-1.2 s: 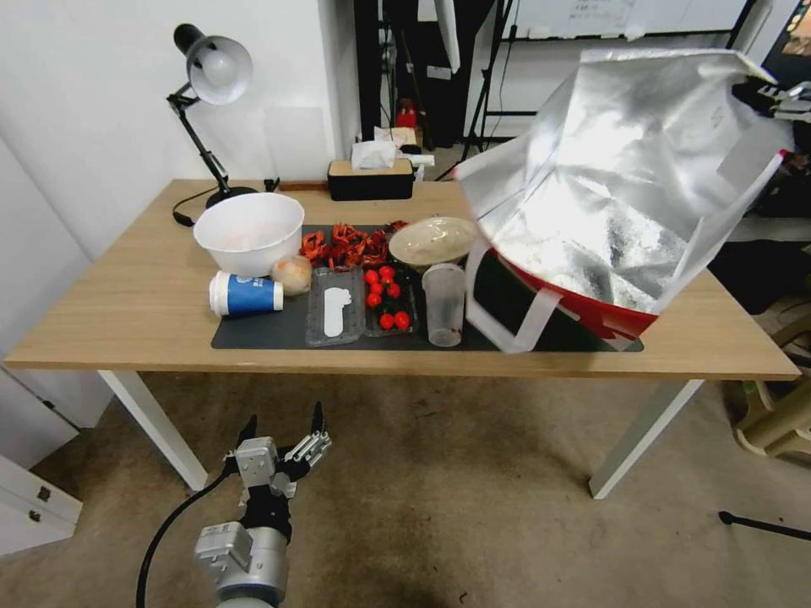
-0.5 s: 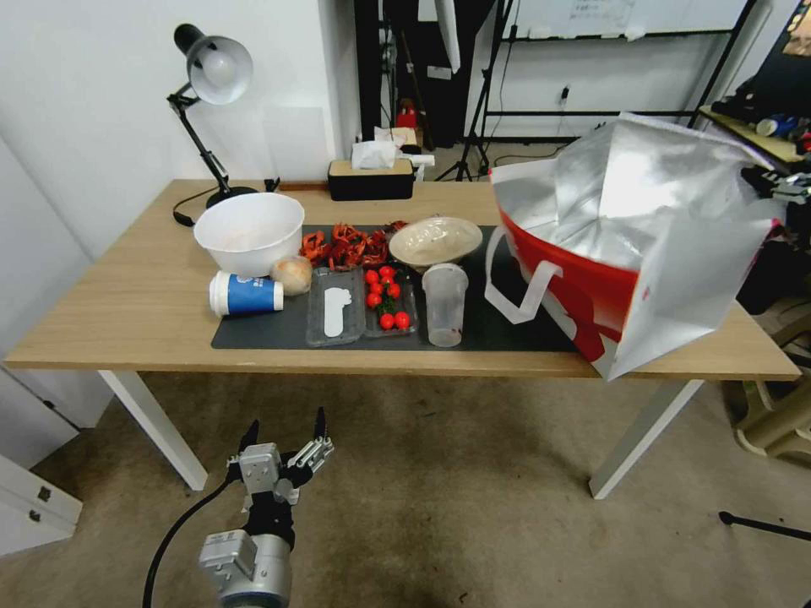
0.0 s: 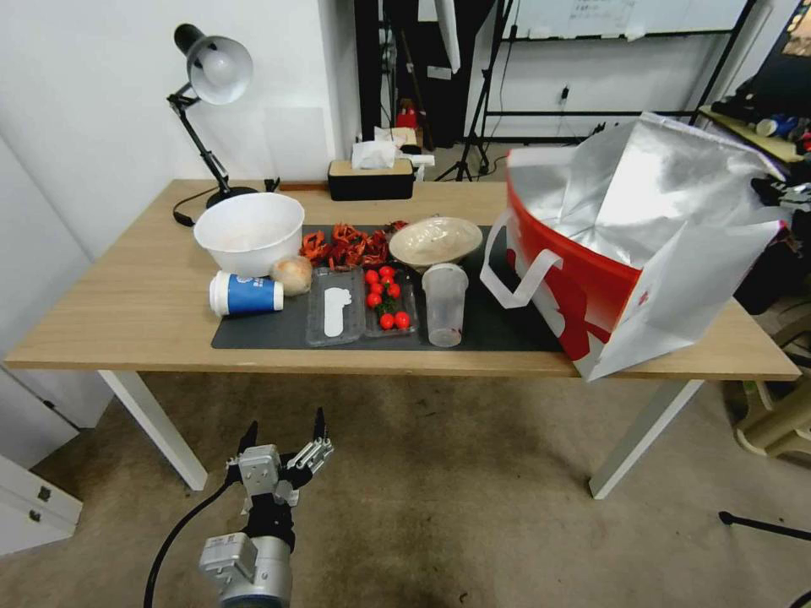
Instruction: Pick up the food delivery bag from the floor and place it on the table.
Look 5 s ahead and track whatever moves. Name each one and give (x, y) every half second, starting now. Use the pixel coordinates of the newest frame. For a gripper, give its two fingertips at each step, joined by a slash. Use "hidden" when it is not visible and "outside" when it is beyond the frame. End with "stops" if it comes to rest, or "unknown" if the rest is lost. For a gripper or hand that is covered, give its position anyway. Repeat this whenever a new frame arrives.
robot's right gripper: (759, 183)/(759, 183) (753, 185)/(753, 185) (737, 185)/(737, 184) (722, 194)/(723, 190) (730, 200)/(734, 161) (781, 170)/(756, 123) (696, 202)/(634, 212) (680, 351)/(617, 360) (652, 398)/(592, 403) (630, 395)/(573, 400) (627, 395)/(571, 399)

